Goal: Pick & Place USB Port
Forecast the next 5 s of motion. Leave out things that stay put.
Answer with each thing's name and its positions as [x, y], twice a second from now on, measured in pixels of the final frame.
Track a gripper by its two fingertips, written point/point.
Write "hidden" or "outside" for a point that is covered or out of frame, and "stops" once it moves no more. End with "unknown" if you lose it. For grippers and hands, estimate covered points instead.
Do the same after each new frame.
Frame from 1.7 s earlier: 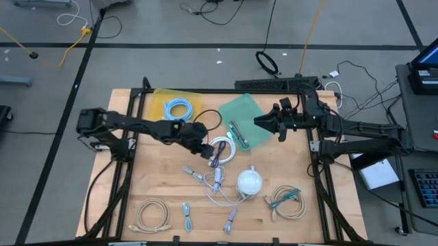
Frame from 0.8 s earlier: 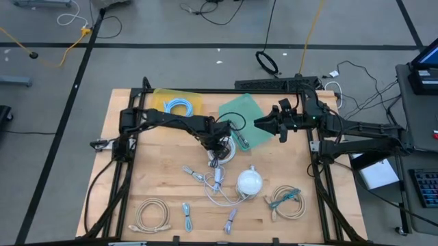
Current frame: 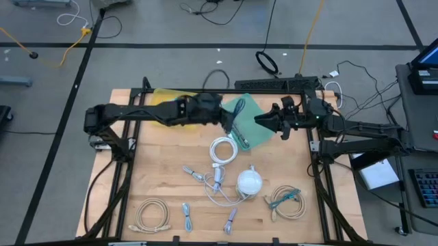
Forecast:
dark purple bundled cable: [235, 113] [242, 106] [247, 112] [248, 118] [248, 119] [241, 112] [242, 111] [244, 114] [246, 117] [248, 124] [257, 127]
robot's left gripper: [236, 114]/[236, 114] [245, 99]/[245, 99] [248, 110]/[248, 110] [248, 116]/[248, 116] [249, 118]/[250, 118] [243, 110]/[243, 110] [237, 109]/[237, 109] [246, 111]/[246, 111] [248, 112]/[248, 112] [240, 124]/[241, 125] [232, 116]/[233, 117]
robot's right gripper: [256, 120]/[255, 118] [249, 118]/[248, 116] [249, 113]/[248, 111] [248, 112]/[248, 112] [248, 113]/[248, 113] [252, 114]/[251, 114] [253, 108]/[249, 106] [250, 110]/[245, 107] [247, 110]/[246, 109] [245, 122]/[245, 122] [256, 124]/[256, 124]

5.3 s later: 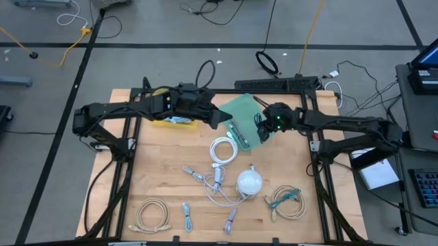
dark purple bundled cable: [260, 128] [256, 130] [251, 132] [243, 135] stops
teal bundled cable: [285, 198] [285, 198] [285, 198] [285, 198] [285, 198] [285, 198] [285, 198] [285, 198] [283, 196] [275, 170] [264, 137]
robot's left gripper: [231, 116]/[233, 117] [231, 119]/[232, 120] [230, 117]/[231, 118] [219, 132]/[220, 133] [205, 139]/[206, 141] [195, 157]/[195, 159] [196, 157]/[197, 159] [198, 157]/[198, 159] [199, 156]/[200, 158] [200, 155]/[200, 157] [207, 150]/[207, 152]
robot's right gripper: [258, 124]/[258, 124] [254, 121]/[254, 121] [251, 128]/[253, 126] [248, 119]/[250, 115] [255, 118]/[255, 115] [268, 173]/[268, 170] [293, 196]/[293, 191] [291, 203]/[290, 197] [287, 196]/[287, 195] [275, 180]/[275, 180] [260, 137]/[260, 136]

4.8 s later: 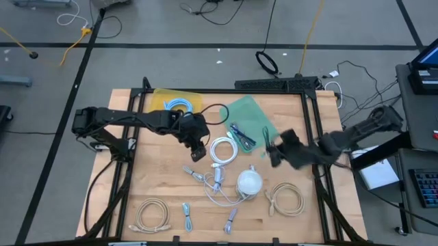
teal bundled cable: [268, 142] [259, 129] [253, 129] [250, 130] [251, 126] stops
beige coiled cable: [152, 216] [152, 216] [152, 216] [152, 216] [152, 216] [152, 216] [152, 216] [152, 216] [152, 216] [158, 203] [164, 190]
robot's left gripper: [206, 150]/[206, 152] [206, 151]/[207, 153] [206, 151]/[207, 153] [206, 150]/[207, 152] [206, 138]/[207, 141] [209, 153]/[209, 157] [167, 171]/[166, 176] [160, 193]/[162, 198] [149, 203]/[150, 209] [154, 200]/[154, 205] [159, 201]/[159, 202]
robot's right gripper: [266, 148]/[267, 148] [256, 129]/[256, 129] [255, 133]/[256, 133] [253, 131]/[254, 130] [251, 109]/[251, 108] [281, 109]/[278, 106] [253, 124]/[252, 122] [253, 131]/[251, 129] [254, 152]/[253, 150] stops

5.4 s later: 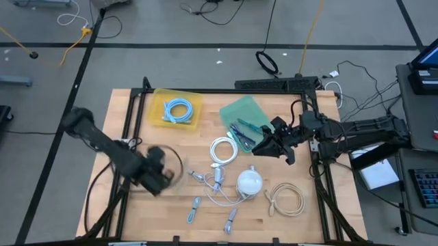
beige coiled cable: [168, 180] [181, 126] [182, 112] [180, 110] stops
robot's left gripper: [158, 166]/[158, 167] [165, 120]/[166, 120] [172, 109]/[173, 109] [164, 114]/[165, 114] [163, 114]/[167, 114] [187, 109]/[187, 109] [185, 119]/[185, 119] [178, 126]/[178, 126] [180, 123]/[180, 123] [183, 123]/[183, 123] [188, 120]/[188, 120]
robot's right gripper: [254, 153]/[252, 152] [253, 159]/[251, 157] [258, 169]/[256, 167] [263, 177]/[261, 175] [271, 172]/[268, 170] stops

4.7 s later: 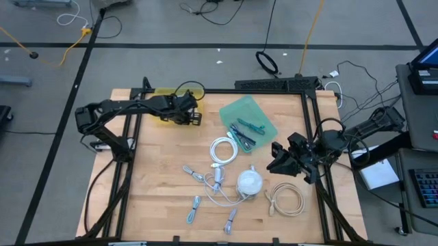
robot's left gripper: [189, 121]/[189, 121] [190, 119]/[190, 119] [184, 116]/[184, 116] [180, 120]/[180, 120] [184, 116]/[184, 116] [211, 117]/[211, 117] [208, 158]/[209, 158] [207, 167]/[208, 167] [205, 173]/[206, 173] stops
robot's right gripper: [270, 170]/[268, 168] [270, 170]/[267, 168] [269, 169]/[267, 167] [268, 167]/[266, 165] [268, 167]/[266, 165] [270, 175]/[268, 173] [294, 180]/[294, 180] [298, 189]/[298, 183] [292, 191]/[293, 182] [291, 188]/[293, 180] [293, 184]/[293, 184]

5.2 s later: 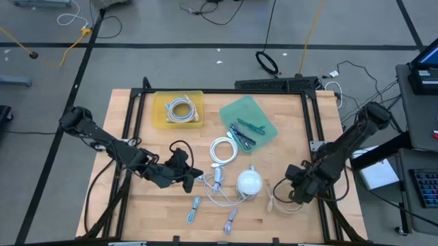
beige coiled cable: [285, 197] [281, 171] [247, 146] [210, 130] [200, 123] [198, 122] [201, 126] [181, 111] stops
robot's left gripper: [204, 174]/[204, 174] [201, 173]/[201, 173] [198, 174]/[198, 174] [173, 153]/[174, 154] [150, 116]/[154, 115] [173, 121]/[176, 121] [200, 126]/[201, 125] [178, 110]/[179, 109] [183, 105]/[184, 104] [175, 110]/[178, 109] [167, 99]/[172, 98]
robot's right gripper: [293, 185]/[293, 184] [296, 161]/[296, 161] [253, 135]/[254, 135] [218, 117]/[219, 117] [213, 112]/[213, 112] [211, 111]/[211, 110] [213, 115]/[213, 114] [209, 117]/[211, 112] [208, 123]/[210, 119] [208, 128]/[210, 124] [208, 128]/[210, 123]

